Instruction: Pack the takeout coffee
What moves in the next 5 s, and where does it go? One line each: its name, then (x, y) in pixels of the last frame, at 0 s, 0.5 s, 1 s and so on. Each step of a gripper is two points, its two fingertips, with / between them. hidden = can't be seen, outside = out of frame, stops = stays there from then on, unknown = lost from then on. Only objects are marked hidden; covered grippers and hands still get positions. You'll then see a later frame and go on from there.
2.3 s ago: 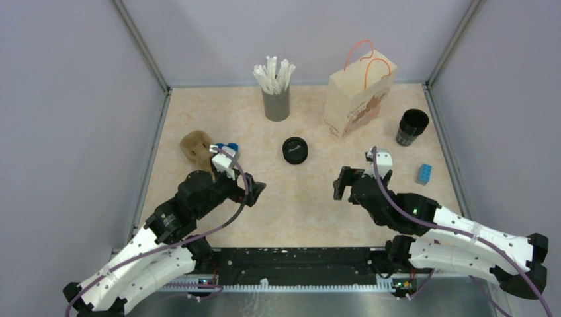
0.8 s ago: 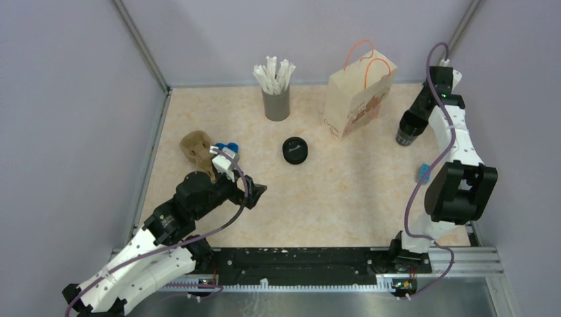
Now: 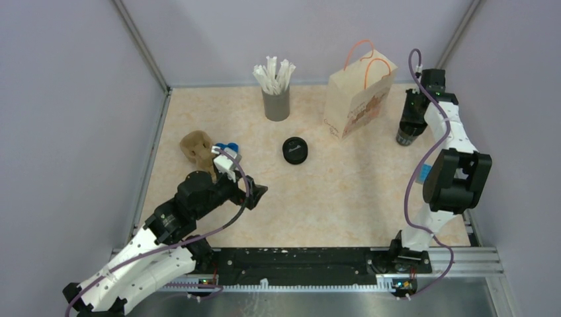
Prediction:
dark coffee cup: (412, 125) (413, 125) (410, 127) (409, 123) (418, 109) (405, 112) (352, 162) (327, 183) (310, 193) stops
robot's left gripper: (246, 173)/(267, 187) (246, 173)/(267, 187) (245, 173)/(267, 186) (245, 173)/(267, 186) (245, 173)/(267, 186) (245, 173)/(267, 187) (242, 172)/(265, 184) (225, 168)/(250, 176) (215, 166)/(242, 171) (232, 164)/(258, 169) (269, 145)/(284, 148)
robot's right gripper: (404, 119)/(407, 120) (403, 119)/(404, 119) (406, 112)/(406, 112) (408, 104)/(408, 104) (413, 99)/(413, 99) (398, 103)/(398, 103) (348, 162)/(348, 162) (302, 195)/(302, 195) (298, 201)/(302, 197) (297, 202)/(315, 190) (317, 200)/(337, 189)

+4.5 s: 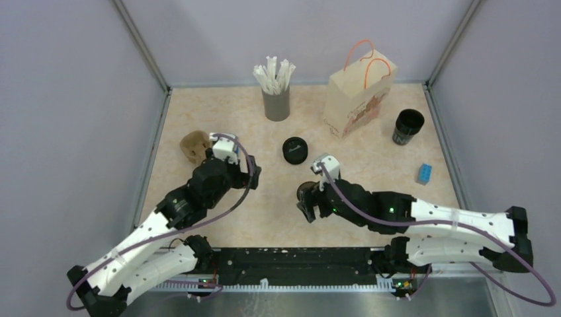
robot's left gripper: (234, 163)/(260, 168) (270, 145)/(284, 147) (281, 143)/(289, 144) (282, 147)/(286, 148) (285, 143)/(287, 143) (287, 141)/(287, 141) (287, 140)/(287, 140) (287, 138)/(287, 138) (285, 135)/(289, 137) (287, 140)/(287, 140) (287, 140)/(287, 140)
robot's right gripper: (298, 203)/(317, 190) (318, 200)/(338, 189) (318, 202)/(338, 191) (318, 203)/(339, 192) (319, 204)/(339, 193) (320, 205)/(340, 194) (319, 204)/(338, 194) stops

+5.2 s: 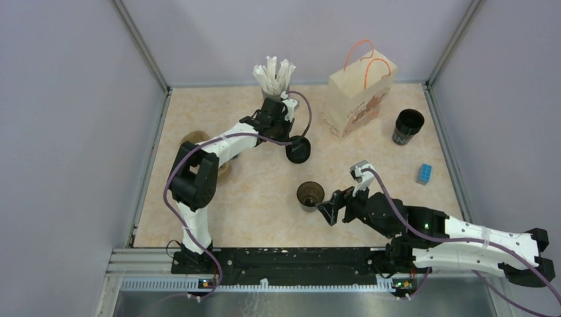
black cup lid: (298, 148) (297, 142) (297, 139) (298, 142) (298, 144) (298, 144) (297, 144) (299, 140) (302, 136) (295, 135) (288, 139)
robot's left gripper: (288, 140)/(288, 140) (287, 135)/(287, 135) (284, 135)/(284, 135) (286, 140)/(286, 140) (287, 138)/(287, 138) (287, 139)/(287, 139) (287, 140)/(287, 140) (278, 135)/(289, 136) (272, 129)/(283, 127) (276, 139)/(277, 129) (283, 140)/(282, 132)
robot's right gripper: (317, 204)/(335, 194) (314, 203)/(332, 193) (312, 198)/(331, 188) (316, 155)/(329, 157) (301, 142)/(313, 145) (301, 144)/(312, 147) (299, 142)/(305, 144) (304, 137)/(307, 138) (307, 140)/(309, 138) (302, 139)/(305, 137) (295, 145)/(298, 143)

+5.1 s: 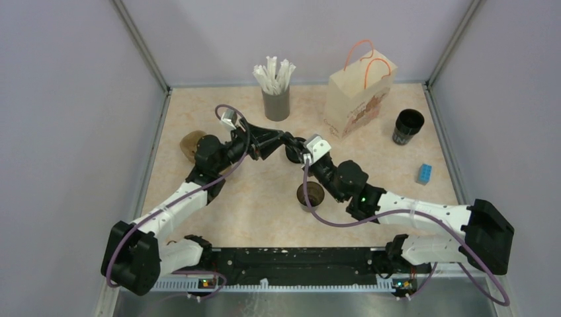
black cup lid: (288, 139) (286, 139) (287, 138) (290, 148) (291, 159) (292, 163) (294, 168) (295, 170) stops
robot's left gripper: (283, 139)/(283, 131) (284, 136)/(283, 132) (285, 134)/(285, 134) (290, 146)/(290, 146) (285, 165)/(285, 165) (288, 168)/(288, 168) (291, 174)/(291, 174) (293, 178)/(293, 178) stops
robot's right gripper: (295, 145)/(298, 142) (292, 147)/(295, 144) (287, 152)/(301, 141) (310, 154)/(329, 139) (304, 172)/(315, 158) (300, 175)/(311, 154) (298, 182)/(307, 152) (294, 183)/(303, 154) (295, 183)/(304, 153) (294, 186)/(302, 156) (294, 187)/(301, 159)

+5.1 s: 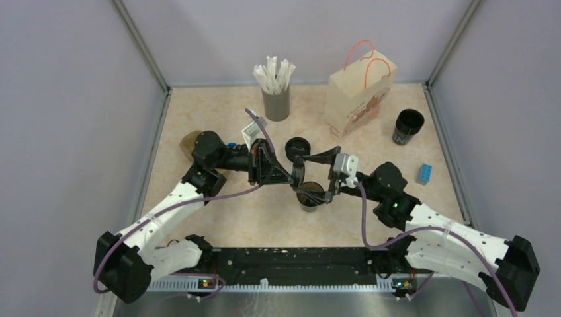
black cup lid: (298, 172) (303, 173) (312, 175) (313, 186) (309, 191) stops
robot's left gripper: (294, 180)/(294, 180) (296, 175)/(294, 180) (280, 157)/(292, 167) (265, 173)/(282, 173) (265, 179)/(278, 176) (273, 182)/(284, 180) (274, 184)/(284, 181) (278, 188)/(287, 185) (283, 190)/(291, 187) stops
robot's right gripper: (294, 186)/(301, 159) (298, 185)/(306, 161) (307, 185)/(320, 169) (309, 195)/(325, 183) (302, 196)/(318, 184) stops

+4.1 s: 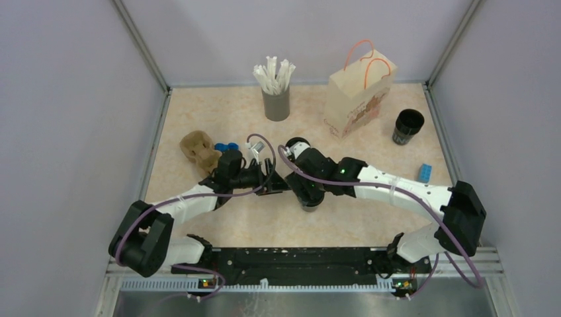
dark coffee cup: (310, 195) (310, 195) (310, 195) (310, 195) (309, 195) (309, 195) (309, 194) (310, 192) (312, 192) (312, 192) (327, 205)
robot's left gripper: (283, 190)/(291, 187) (283, 192)/(292, 188) (285, 192)/(294, 189) (291, 191)/(300, 190) (293, 192)/(302, 191) (295, 191)/(301, 191) (296, 187)/(301, 188) (299, 185)/(303, 187) (300, 185)/(304, 186) (300, 185)/(304, 186) (302, 199)/(307, 199)
robot's right gripper: (300, 196)/(318, 182) (300, 199)/(320, 184) (301, 190)/(320, 177) (312, 188)/(314, 186) (309, 192)/(311, 191) (310, 193)/(312, 191) (311, 191)/(314, 190) (319, 175)/(326, 173) (319, 183)/(323, 182) (322, 186)/(324, 185) (323, 172)/(331, 171)

